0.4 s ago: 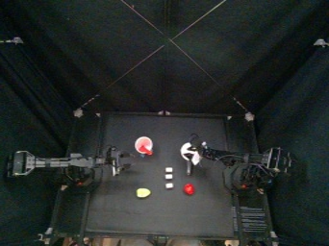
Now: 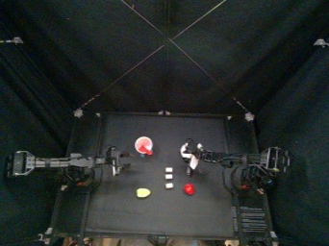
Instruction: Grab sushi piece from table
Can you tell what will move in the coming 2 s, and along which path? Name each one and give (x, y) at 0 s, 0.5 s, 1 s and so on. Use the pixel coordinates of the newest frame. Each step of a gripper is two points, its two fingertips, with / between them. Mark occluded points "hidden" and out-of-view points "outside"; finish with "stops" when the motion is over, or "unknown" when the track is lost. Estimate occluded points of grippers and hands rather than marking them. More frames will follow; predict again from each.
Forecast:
robot's right gripper: (179, 160)/(183, 152) (172, 171)/(173, 162) (168, 174)/(169, 164) stops

